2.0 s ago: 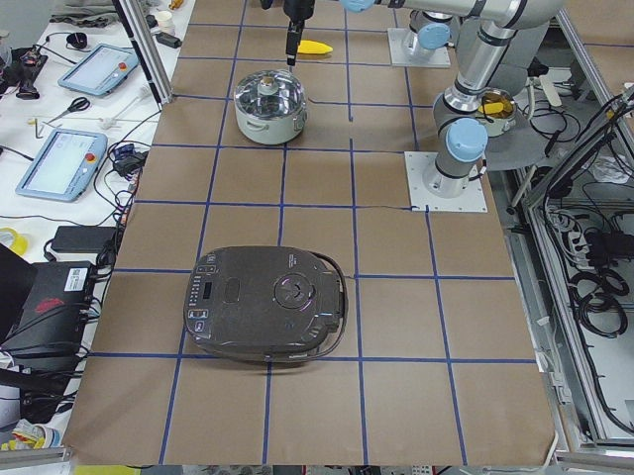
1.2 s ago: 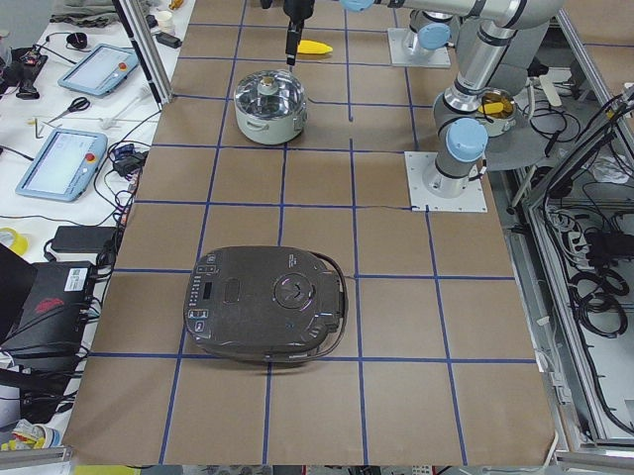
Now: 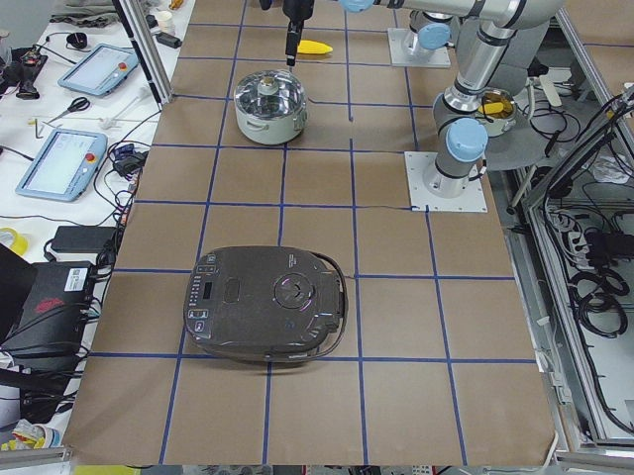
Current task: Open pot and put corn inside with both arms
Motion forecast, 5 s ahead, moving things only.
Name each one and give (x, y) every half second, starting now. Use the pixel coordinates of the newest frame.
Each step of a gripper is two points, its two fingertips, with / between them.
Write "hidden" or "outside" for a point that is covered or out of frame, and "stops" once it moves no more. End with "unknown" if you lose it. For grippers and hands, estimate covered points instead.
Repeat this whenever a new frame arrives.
glass pot lid: (268, 93) (268, 93) (268, 93) (268, 93) (268, 93) (268, 93) (268, 92) (267, 93) (262, 105) (260, 127) (265, 170)
left gripper: (291, 65)/(292, 56) (286, 65)/(287, 56) (280, 64)/(282, 56) (274, 72)/(276, 63) (267, 85)/(268, 74) (262, 92)/(263, 83) (262, 89)/(263, 82) (261, 90)/(262, 83) (254, 103)/(255, 95) (250, 125)/(251, 117) (255, 170)/(256, 161)

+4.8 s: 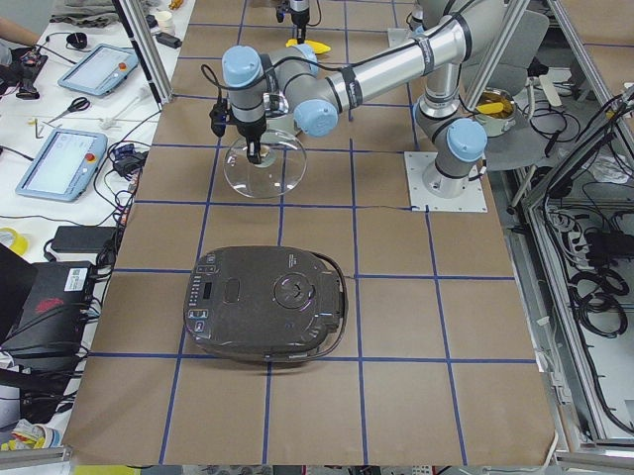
glass pot lid: (265, 163) (265, 184) (265, 205) stops
yellow corn cob: (308, 47) (293, 33) (277, 18) (262, 34) (260, 58) (262, 79) (265, 89) (268, 98) (269, 104) stops
left gripper: (255, 163)/(256, 154) (256, 183)/(257, 174) (257, 203)/(258, 193) (258, 202)/(259, 192) (259, 203)/(260, 191) (260, 197)/(261, 184) (260, 174)/(261, 161) (261, 151)/(262, 138) (266, 127)/(267, 114) (278, 100)/(279, 89) (290, 74)/(291, 64)
right gripper: (300, 49)/(301, 43) (285, 35)/(286, 28) (269, 21)/(270, 13) (253, 37)/(254, 28) (251, 62)/(252, 52) (253, 80)/(254, 70) outside outside outside outside outside

